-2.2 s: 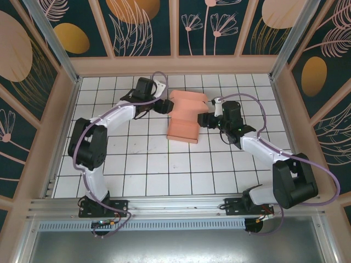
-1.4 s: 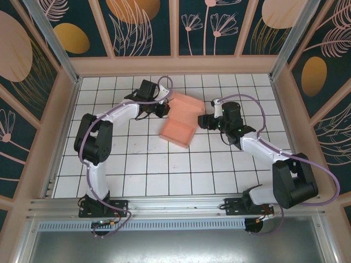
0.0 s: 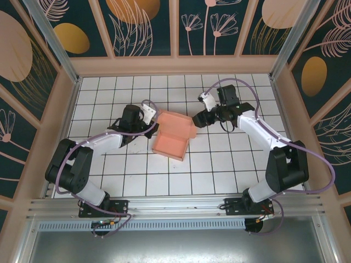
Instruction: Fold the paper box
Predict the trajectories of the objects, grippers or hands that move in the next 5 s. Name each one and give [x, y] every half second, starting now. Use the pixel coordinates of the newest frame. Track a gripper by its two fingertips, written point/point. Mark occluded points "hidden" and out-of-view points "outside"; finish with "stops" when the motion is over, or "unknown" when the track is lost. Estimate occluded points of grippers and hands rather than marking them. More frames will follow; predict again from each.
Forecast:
pink paper box: [174, 135] [174, 131] [174, 131] [174, 131] [174, 131] [174, 130] [175, 132] [174, 130] [174, 117] [173, 118] [172, 120]
robot's left gripper: [158, 125]/[158, 125] [157, 125]/[157, 125] [156, 125]/[156, 125] [156, 125]/[156, 125] [154, 122]/[158, 124] [154, 119]/[158, 122] [154, 124]/[155, 125] [155, 122]/[155, 122] [155, 111]/[155, 111] [157, 110]/[157, 110] [157, 114]/[157, 114]
robot's right gripper: [193, 120]/[202, 114] [187, 118]/[197, 112] [193, 122]/[197, 119] [193, 125]/[193, 125] [193, 125]/[193, 124] [192, 123]/[193, 123] [194, 124]/[194, 124] [193, 123]/[193, 123] [191, 111]/[191, 111] [188, 110]/[188, 110] [187, 113]/[187, 113]

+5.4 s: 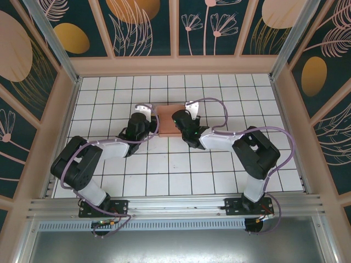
pink paper box: [172, 121] [172, 122] [173, 123] [173, 124] [172, 125] [172, 125] [171, 125] [171, 124] [172, 125] [174, 126] [177, 127]
robot's left gripper: [157, 116]/[157, 116] [158, 116]/[158, 116] [158, 117]/[158, 117] [158, 119]/[158, 119] [157, 125]/[157, 125] [156, 125]/[156, 125] [156, 126]/[156, 126] [149, 132]/[155, 132] [139, 123]/[151, 124] [154, 120]/[162, 119] [159, 126]/[163, 125]
robot's right gripper: [187, 113]/[188, 113] [188, 116]/[188, 116] [188, 118]/[189, 118] [188, 121]/[188, 121] [187, 126]/[187, 126] [180, 128]/[193, 127] [185, 112]/[198, 112] [182, 122]/[194, 125] [182, 125]/[193, 128] [187, 126]/[196, 129] [188, 126]/[196, 130]

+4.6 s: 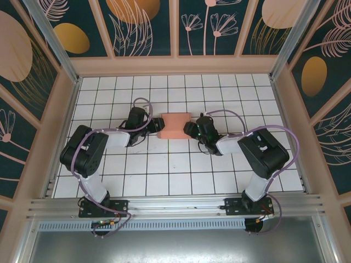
pink paper box: [175, 126] [177, 127] [176, 126] [176, 125] [175, 124] [176, 121] [177, 117] [178, 117] [178, 121] [178, 121] [179, 118]
robot's left gripper: [156, 124]/[163, 122] [160, 126]/[163, 125] [159, 125]/[160, 124] [159, 125]/[160, 124] [158, 125]/[160, 124] [145, 124]/[157, 122] [149, 117]/[166, 129] [156, 118]/[167, 131] [159, 118]/[166, 126] [161, 120]/[165, 124] [162, 121]/[166, 127]
robot's right gripper: [187, 126]/[195, 129] [188, 126]/[196, 129] [191, 121]/[199, 125] [186, 121]/[193, 127] [184, 122]/[187, 126] [186, 119]/[188, 122] [188, 115]/[190, 118] [189, 117]/[191, 121] [189, 120]/[191, 123] [189, 119]/[190, 122] [197, 114]/[200, 118]

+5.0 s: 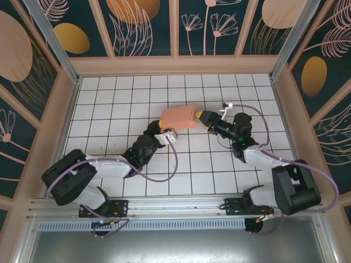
pink paper box: [179, 118] [176, 130] [174, 136] [172, 142] [172, 142] [174, 139] [175, 139] [175, 139] [174, 140] [173, 140] [170, 139]
robot's left gripper: [162, 121]/[166, 127] [158, 134]/[162, 140] [154, 146]/[157, 152] [155, 146]/[158, 153] [156, 146]/[159, 152] [158, 144]/[162, 150] [159, 143]/[163, 149] [159, 143]/[163, 148] [158, 139]/[165, 148] [145, 127]/[159, 135] [149, 142]/[154, 145]
robot's right gripper: [197, 114]/[200, 119] [208, 116]/[218, 114] [191, 134]/[198, 127] [186, 136]/[190, 132] [186, 133]/[186, 133] [186, 129]/[186, 128] stops

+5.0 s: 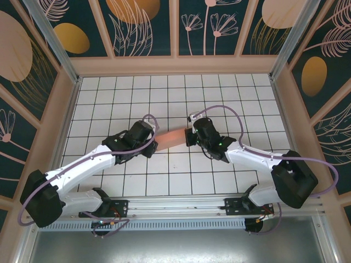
pink paper box: [170, 139] [171, 139] [171, 138] [172, 137] [172, 136] [172, 136] [173, 134] [174, 131] [174, 130] [174, 128] [176, 126]
robot's left gripper: [149, 142]/[154, 145] [149, 141]/[152, 142] [152, 140]/[152, 140] [154, 135]/[154, 135] [157, 134]/[157, 134] [158, 133]/[158, 133] [158, 135]/[158, 135] [158, 136]/[158, 136] [159, 136]/[159, 136] [158, 130]/[158, 130] [159, 125]/[159, 125]
robot's right gripper: [187, 130]/[187, 130] [187, 130]/[187, 130] [187, 130]/[187, 130] [188, 130]/[188, 130] [190, 129]/[190, 129] [191, 129]/[191, 129] [191, 128]/[192, 128] [191, 126]/[191, 126] [191, 126]/[191, 126] [190, 124]/[191, 124] [184, 120]/[193, 117]

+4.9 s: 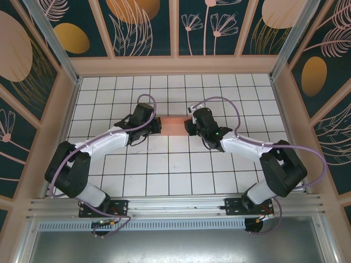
robot's left gripper: [159, 125]/[159, 125] [160, 124]/[160, 124] [162, 125]/[162, 125] [157, 124]/[164, 124] [153, 121]/[163, 119] [158, 121]/[161, 120] stops
robot's right gripper: [187, 122]/[192, 121] [183, 110]/[195, 107] [182, 112]/[193, 110] [182, 113]/[193, 112] [182, 113]/[192, 112] [181, 112]/[192, 111] [192, 117]/[195, 117] [180, 116]/[193, 115] [186, 117]/[197, 117] [195, 118]/[207, 119] [174, 110]/[190, 107]

